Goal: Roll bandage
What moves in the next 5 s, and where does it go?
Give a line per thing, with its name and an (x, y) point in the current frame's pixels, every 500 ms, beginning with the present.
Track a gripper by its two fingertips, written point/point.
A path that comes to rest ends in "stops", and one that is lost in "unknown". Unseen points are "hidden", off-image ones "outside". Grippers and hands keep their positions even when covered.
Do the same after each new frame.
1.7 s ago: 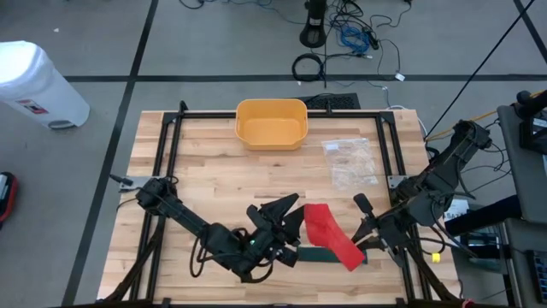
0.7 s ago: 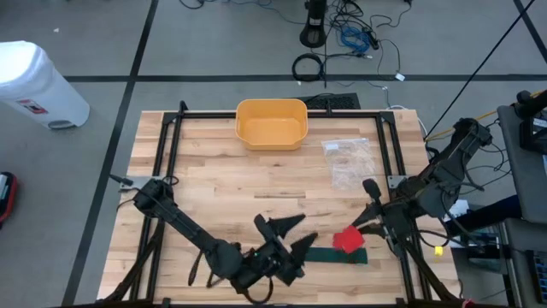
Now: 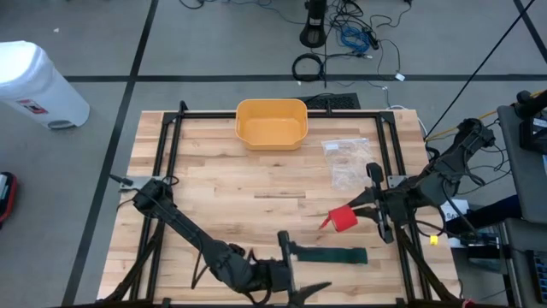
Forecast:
red bandage: (342, 218) (342, 219) (338, 223) (335, 226) (334, 225) (334, 224) (331, 225) (327, 226) (314, 247) (297, 263) (290, 273)
robot's left gripper: (326, 253)/(331, 284) (322, 242)/(332, 268) (327, 232)/(338, 257) (328, 227)/(340, 252) (331, 227)/(340, 247) (333, 225)/(339, 236) (334, 228)/(336, 232) (329, 232)/(331, 236) (313, 256)/(315, 260) (299, 269)/(301, 274) (289, 283)/(291, 288)
robot's right gripper: (344, 213)/(343, 210) (344, 214)/(343, 210) (341, 217)/(340, 214) (336, 221)/(335, 218) (336, 221)/(335, 217) (336, 221)/(335, 217) (335, 218)/(334, 213) (337, 215)/(335, 200) (339, 234)/(335, 220) (315, 261)/(310, 244) (307, 271)/(302, 254)

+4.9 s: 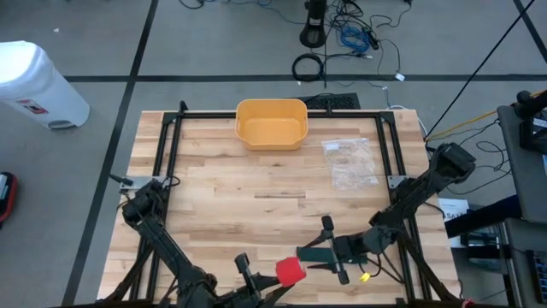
red bandage: (291, 271) (285, 279) (280, 287) (277, 292) (276, 290) (273, 287) (270, 283) (270, 285) (265, 286) (261, 287) (261, 287)
robot's left gripper: (291, 279)/(293, 284) (282, 296)/(284, 301) (278, 302)/(280, 306) (278, 300)/(279, 305) (276, 299)/(278, 304) (271, 295)/(273, 300) (266, 288)/(269, 293) (266, 283)/(268, 287) (260, 280)/(263, 284) (256, 283)/(260, 290) (257, 286)/(258, 288)
robot's right gripper: (307, 268)/(302, 250) (301, 276)/(294, 259) (289, 294)/(282, 277) (279, 291)/(273, 276) (276, 285)/(275, 282) (279, 288)/(278, 288) (284, 297)/(284, 297) outside outside stops

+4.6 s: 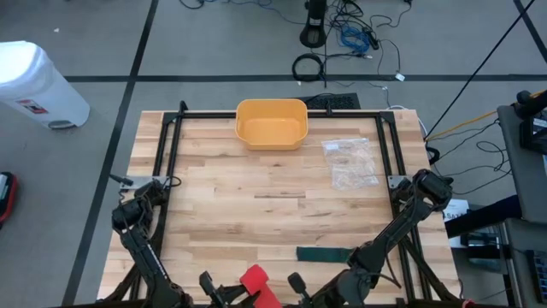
red bandage: (260, 287) (262, 287) (263, 290) (270, 289) (277, 286) (280, 279) (287, 275) (294, 273) (300, 269) (301, 266) (303, 295)
robot's left gripper: (255, 283)/(260, 291) (257, 286)/(258, 287) (254, 289)/(256, 292) (260, 281)/(262, 284) (267, 280)/(269, 284) (275, 277)/(277, 281) (284, 280)/(286, 285) (295, 283)/(297, 287) (298, 292)/(299, 296) (302, 306)/outside (302, 305)/outside
robot's right gripper: outside outside outside outside outside (297, 295)/(297, 295) (300, 287)/(300, 287) (292, 276)/(292, 276) (299, 255)/(294, 244) (290, 214)/(284, 200) (314, 215)/(306, 202)

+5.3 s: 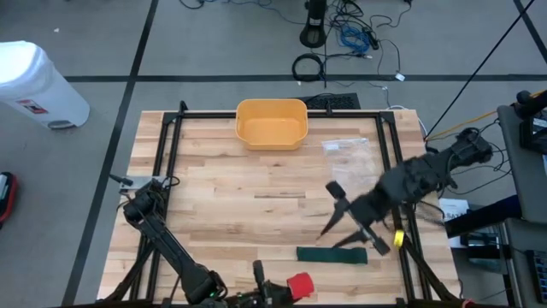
red bandage: (300, 286) (295, 292) (296, 298) (300, 298) (302, 295) (303, 293) stops
robot's left gripper: (300, 293)/(301, 297) (295, 299)/(296, 303) outside (299, 306)/outside (302, 301)/(303, 306) (302, 301)/(302, 306) (302, 301)/(302, 305) (302, 299)/(302, 304) (302, 298)/(302, 302) (302, 298)/(302, 302) (301, 293)/(302, 298)
robot's right gripper: (329, 250)/(321, 238) (324, 263)/(321, 250) (315, 281)/(314, 271) (319, 293)/(318, 282) (315, 291)/(314, 280) (311, 286)/(309, 275) (312, 290)/(307, 279) (305, 285)/(300, 274) (307, 289)/(302, 278) (306, 285)/(304, 282) (305, 283)/(304, 282)

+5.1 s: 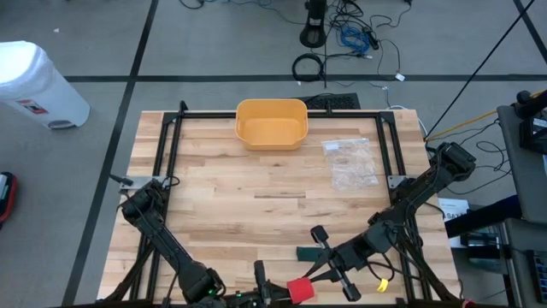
red bandage: (300, 290) (299, 287) (299, 286) (296, 274) (294, 272) stops
robot's left gripper: (301, 292)/(302, 299) (292, 288)/(295, 304) (274, 291)/(277, 302) (281, 283)/(279, 284) (282, 276)/(277, 272) (283, 282)/(277, 276) (280, 284)/(274, 279) (283, 284)/(277, 276) (291, 275)/(284, 267) (292, 276)/(287, 270) (295, 279)/(295, 279)
robot's right gripper: (305, 284)/(304, 282) (305, 282)/(304, 281) (305, 278)/(305, 277) (297, 263)/(296, 261) (295, 261)/(295, 260) stops

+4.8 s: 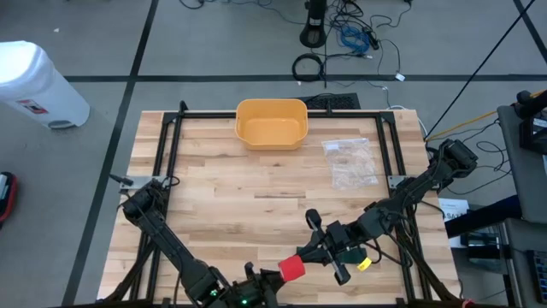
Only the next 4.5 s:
red bandage: (291, 269) (290, 270) (290, 271) (289, 264) (291, 266) (293, 269) (293, 274) (296, 275) (298, 273) (307, 292)
robot's left gripper: (292, 275)/(292, 275) (296, 287)/(295, 287) (299, 291)/(299, 291) (296, 276)/(296, 276) (293, 260)/(293, 261) (293, 253)/(294, 254) (280, 250)/(287, 259) (284, 246)/(291, 255) (283, 239)/(290, 248) (288, 236)/(295, 244)
robot's right gripper: (294, 260)/(294, 259) (292, 256)/(291, 254) (289, 250)/(288, 248) (289, 250)/(288, 249) (293, 258)/(292, 256) (295, 263)/(295, 262) (298, 268)/(297, 267) (300, 272)/(300, 271) (305, 280)/(304, 278) (307, 287)/(306, 286)

